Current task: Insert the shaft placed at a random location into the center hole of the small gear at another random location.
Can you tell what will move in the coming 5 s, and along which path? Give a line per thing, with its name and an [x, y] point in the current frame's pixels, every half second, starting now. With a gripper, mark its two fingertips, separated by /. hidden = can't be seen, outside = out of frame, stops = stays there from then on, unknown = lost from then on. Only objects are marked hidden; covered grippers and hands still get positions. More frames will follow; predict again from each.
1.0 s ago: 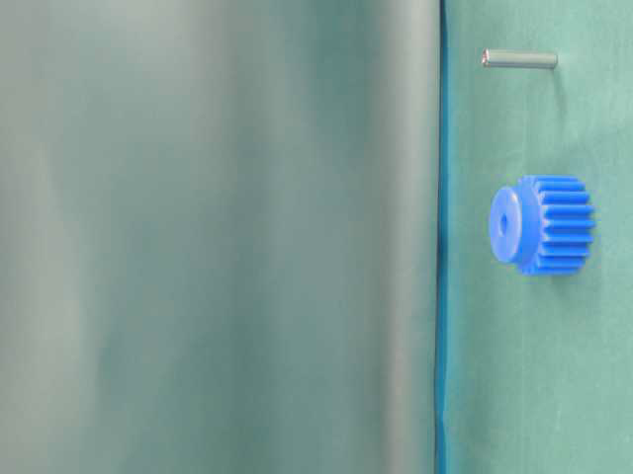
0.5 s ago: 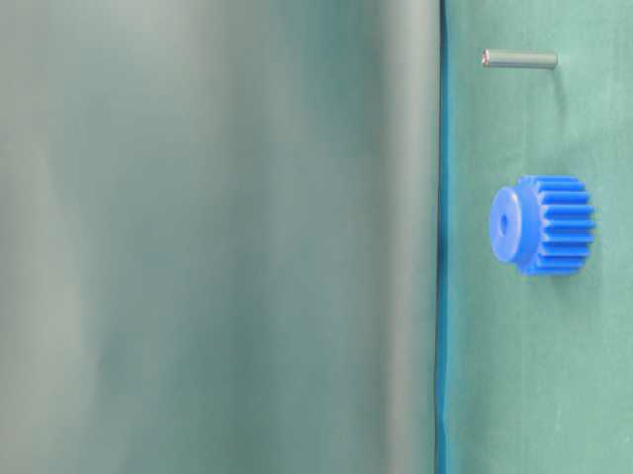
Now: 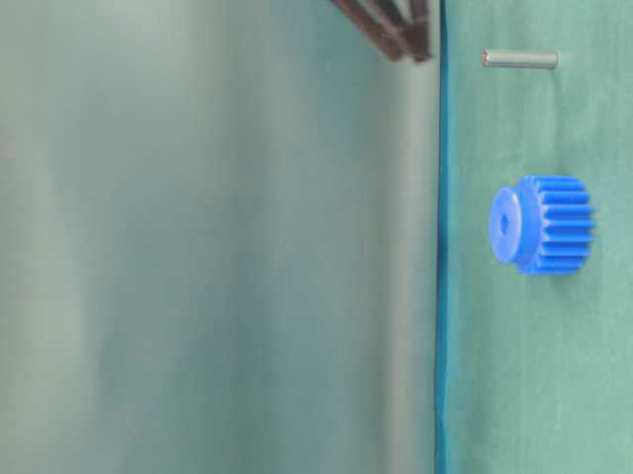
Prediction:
silver metal shaft: [520, 59] [519, 59] [511, 68] [478, 112] [444, 156] [434, 209] [457, 232] [468, 231] [473, 229] [482, 227] [492, 225]
black two-finger gripper: [422, 61]/[398, 59] [483, 74]/[464, 70] [485, 89]/[479, 84] [450, 133]/[445, 128] [414, 177]/[410, 172] [403, 231]/[399, 225] [426, 258]/[422, 251] [437, 259]/[433, 252] [442, 257]/[438, 250] [453, 255]/[448, 248] [464, 253]/[459, 246]

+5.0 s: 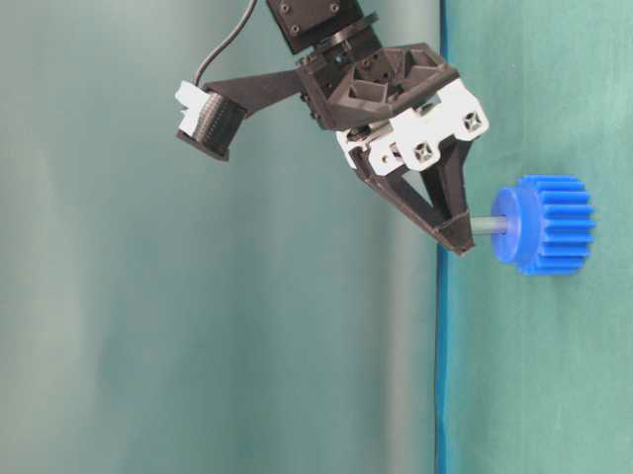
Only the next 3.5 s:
silver metal shaft: [492, 225] hidden hidden hidden hidden [532, 229] stops
black two-finger gripper: [464, 253]/[459, 246] [479, 253]/[473, 247] [494, 254]/[488, 247] [487, 239]/[480, 233] [393, 163]/[384, 161] [299, 87]/[289, 90] outside outside

